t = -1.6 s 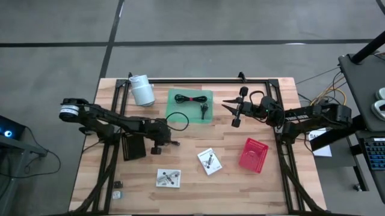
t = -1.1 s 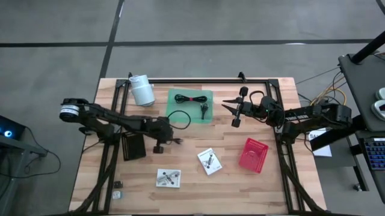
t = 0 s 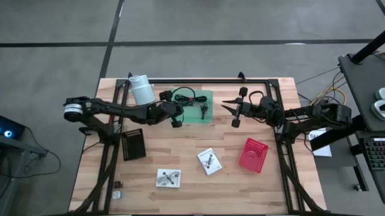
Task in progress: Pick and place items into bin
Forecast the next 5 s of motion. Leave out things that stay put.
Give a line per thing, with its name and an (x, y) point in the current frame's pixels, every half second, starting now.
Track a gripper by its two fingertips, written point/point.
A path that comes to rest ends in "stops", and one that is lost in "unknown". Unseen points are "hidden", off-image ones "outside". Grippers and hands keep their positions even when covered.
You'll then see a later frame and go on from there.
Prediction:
short black adapter cable: (184, 104) (181, 106) (178, 108) stops
robot's left gripper: (182, 103)/(182, 103) (184, 106)/(184, 107) (186, 102)/(187, 108) (188, 131)/(188, 137) (186, 154)/(186, 160) (179, 168)/(180, 171) (177, 174)/(178, 177) (176, 174)/(178, 178) (178, 174)/(179, 178) (174, 171)/(176, 175) (175, 169)/(176, 173)

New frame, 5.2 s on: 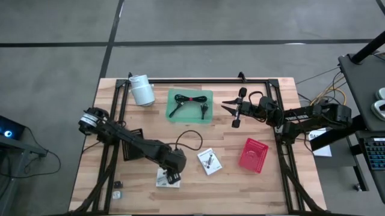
silver adapter cable: (168, 177) (168, 177) (168, 177) (167, 177) (168, 173) (174, 158) (183, 133) (190, 110) (192, 112) stops
robot's left gripper: (175, 167)/(177, 171) (175, 167)/(177, 171) (174, 169)/(175, 173) (173, 169)/(174, 173) (172, 175)/(172, 175) (182, 159)/(182, 159) (192, 128)/(192, 129) (192, 104)/(192, 104) (194, 100)/(194, 104) (189, 113)/(190, 119) (185, 151)/(185, 158)

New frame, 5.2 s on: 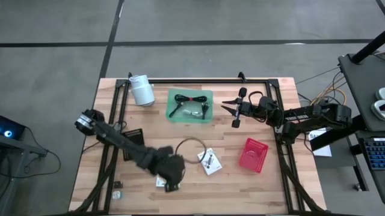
robot's left gripper: (179, 167)/(180, 174) (170, 185)/(171, 193) (165, 188)/(166, 195) (163, 184)/(163, 192) (166, 185)/(167, 192) (165, 185)/(166, 189) (166, 187)/(166, 187) (167, 181)/(167, 181) (155, 156)/(155, 156) (145, 146)/(145, 146) (141, 144)/(141, 144)

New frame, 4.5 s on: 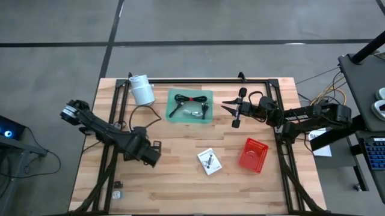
robot's left gripper: (145, 146)/(145, 146) (141, 144)/(141, 144) (140, 143)/(140, 143) (140, 144)/(142, 144) (143, 141)/(146, 142) (187, 138)/(188, 143) (199, 149)/(199, 153) (205, 157)/(202, 164) (207, 162)/(204, 167) (207, 161)/(203, 167) (205, 165)/(204, 166)

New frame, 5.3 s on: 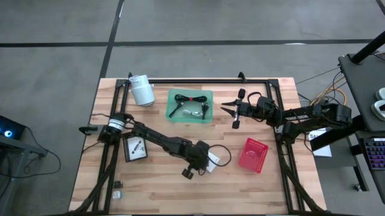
white product box: (207, 160) (193, 146) hidden hidden (139, 143) (136, 146) stops
robot's left gripper: (203, 165)/(203, 165) (195, 151)/(195, 151) (165, 135)/(165, 135) (151, 136)/(152, 136) (144, 139)/(145, 139) (143, 140)/(143, 140) (142, 141)/(143, 141) (140, 143)/(143, 142) (142, 146)/(149, 147) (146, 174)/(154, 176) (127, 191)/(136, 191)

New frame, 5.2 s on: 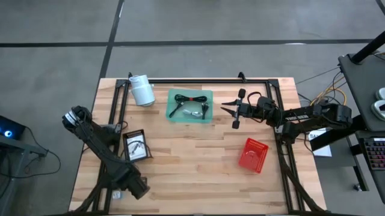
robot's left gripper: (120, 190)/(129, 191) (115, 183)/(123, 183) (114, 184)/(122, 186) (113, 185)/(121, 187) (114, 187)/(122, 189) (113, 186)/(120, 188) (113, 190)/(121, 192) (115, 186)/(122, 188) (116, 187)/(122, 189) stops

